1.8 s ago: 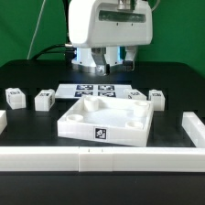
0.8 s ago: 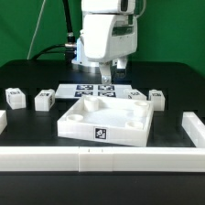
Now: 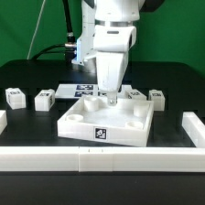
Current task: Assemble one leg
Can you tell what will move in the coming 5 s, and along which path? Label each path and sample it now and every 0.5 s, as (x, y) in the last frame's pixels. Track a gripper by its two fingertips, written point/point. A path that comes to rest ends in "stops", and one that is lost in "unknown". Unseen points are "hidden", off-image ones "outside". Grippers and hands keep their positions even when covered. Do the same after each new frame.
white square tabletop: (106, 120) (106, 120) (106, 120) (107, 121) (112, 124) (120, 128) (132, 132) (143, 134) (148, 134) stops
gripper: (112, 101)/(116, 90) (112, 111)/(116, 99) (113, 108)/(115, 103) (114, 106)/(115, 105) (114, 107)/(115, 106) (123, 114)/(123, 113) (124, 116)/(124, 115) (133, 120)/(132, 118) (143, 120)/(143, 118) (143, 123)/(142, 115) (144, 126)/(141, 113)

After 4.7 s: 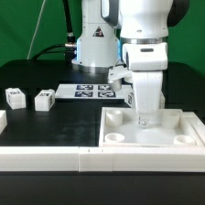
gripper: (144, 125)/(141, 114) (144, 125)/(141, 113) (145, 93)/(148, 85) (142, 93)/(152, 85) (136, 91)/(162, 87) (142, 91)/(172, 89) (146, 91)/(175, 90) (146, 88)/(175, 87) (146, 86)/(174, 84) (148, 89)/(176, 87) (150, 92)/(177, 91)

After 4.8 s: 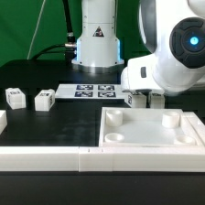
white table leg with tags: (157, 100) (157, 100) (157, 100) (161, 99) (162, 93) (162, 85) (163, 74) (163, 69) (164, 69) (167, 70) (170, 73)
white table leg with tags: (135, 99) (132, 99) (130, 99) stops
gripper: (148, 91)/(176, 89) (151, 94)/(178, 92) (147, 95)/(174, 94) (154, 95)/(167, 94) (154, 95)/(166, 94) (154, 72)/(166, 71) (155, 69)/(168, 68) (155, 73)/(169, 72) (155, 73)/(169, 72) (158, 76)/(172, 75) (159, 76)/(173, 75)

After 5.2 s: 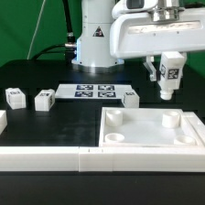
white table leg with tags: (171, 75) (189, 86) (190, 90) (191, 100) (190, 110) (189, 116) (188, 122) stops
gripper: (160, 80)/(174, 79) (175, 94)/(191, 91) (175, 95)/(191, 93) (179, 106)/(196, 104) (175, 119)/(191, 117) (174, 127)/(191, 124) (172, 128)/(194, 124) (165, 129)/(201, 123) (168, 112)/outside (170, 106)/outside (167, 113)/outside

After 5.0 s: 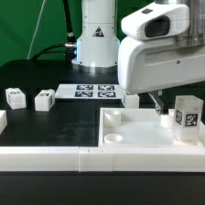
gripper: (167, 113)/outside (178, 112)/(195, 108) (180, 111)/(199, 110) (183, 109)/(200, 113) (186, 108)/(198, 115) (177, 107)/outside (175, 111)/outside (176, 114)/outside (184, 112)/(202, 109) (181, 111)/(201, 112) (181, 110)/(197, 115)

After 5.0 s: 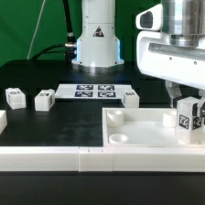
gripper: (181, 110)/(197, 115) (185, 109)/(194, 115) (184, 106)/(200, 119) (178, 107)/outside (175, 110)/outside (174, 113)/outside (182, 113)/(202, 113) (181, 112)/(200, 115) (184, 111)/(196, 116) (188, 110)/(194, 117) (182, 106)/outside

